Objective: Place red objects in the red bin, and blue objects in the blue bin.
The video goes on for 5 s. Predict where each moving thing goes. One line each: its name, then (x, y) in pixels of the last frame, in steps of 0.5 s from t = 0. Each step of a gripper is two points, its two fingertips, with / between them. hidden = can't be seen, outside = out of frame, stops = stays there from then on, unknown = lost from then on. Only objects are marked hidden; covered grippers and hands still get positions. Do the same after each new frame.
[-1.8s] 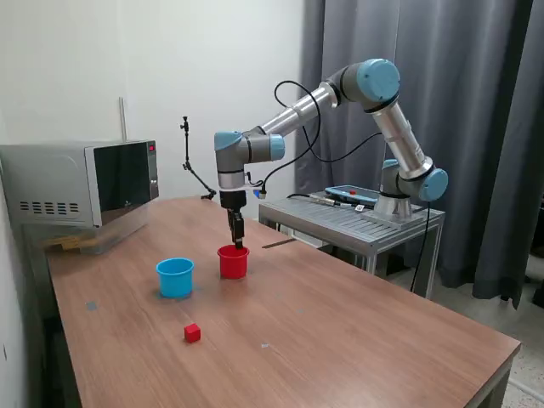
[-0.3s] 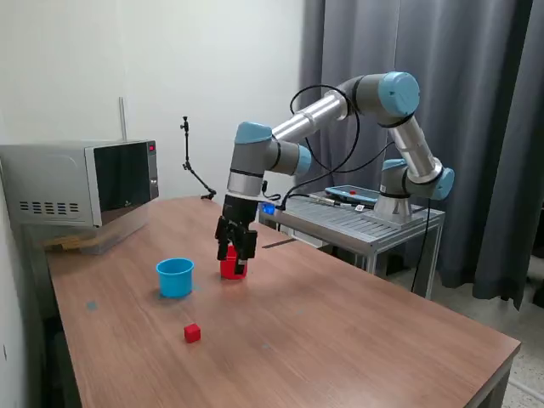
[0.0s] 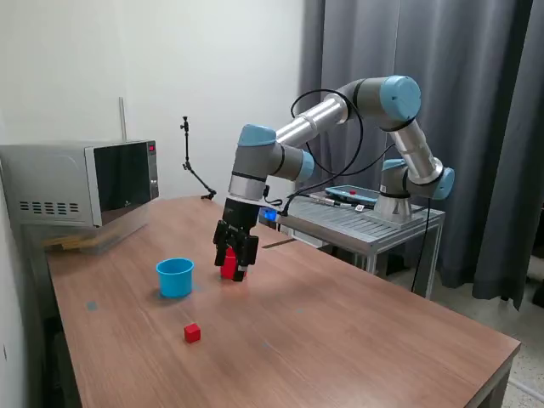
small red cube: (192, 333) (192, 333) (192, 333) (192, 333) (192, 333) (192, 334) (193, 334) (195, 329) (203, 313) (221, 279) (232, 255)
gripper: (220, 267)/(237, 281) (206, 273)/(224, 288) (198, 292)/(215, 309) (191, 308)/(208, 326) (191, 319)/(207, 338) (187, 320)/(203, 339) (192, 336)/(192, 336) (193, 336)/(193, 336) (201, 312)/(201, 312) (223, 277)/(223, 277) (230, 260)/(230, 260)

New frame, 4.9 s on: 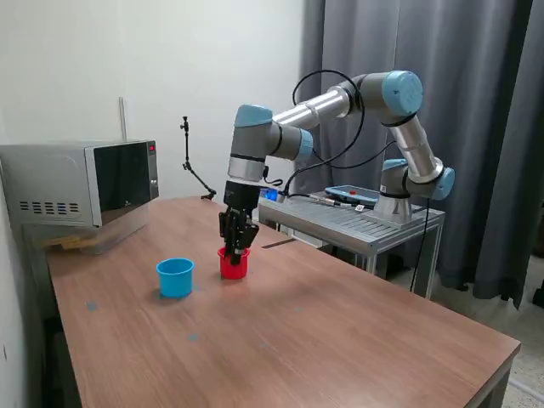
small red cube: (233, 258) (227, 247) (233, 241) (242, 239) (240, 238) (242, 242) (238, 243) (236, 243) hidden hidden hidden
gripper: (232, 262)/(232, 262) (223, 248)/(223, 248) (234, 241)/(234, 241) (240, 239)/(240, 239) (239, 239)/(239, 239) (239, 242)/(239, 242) (236, 243)/(236, 243) (234, 243)/(234, 243) (231, 234)/(236, 243) (242, 225)/(253, 232) (261, 183)/(281, 181)

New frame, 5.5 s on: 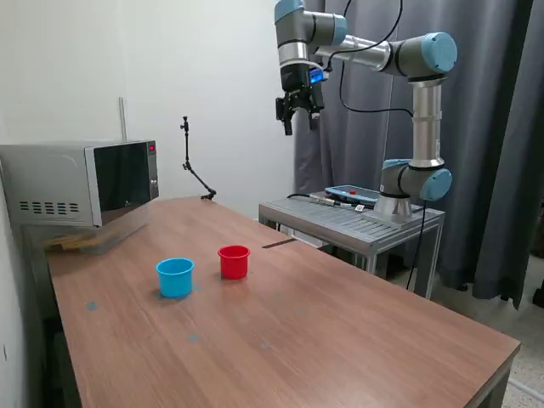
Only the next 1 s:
gripper: (289, 136)/(312, 131) (325, 126)/(352, 122) (348, 132)/(377, 131)

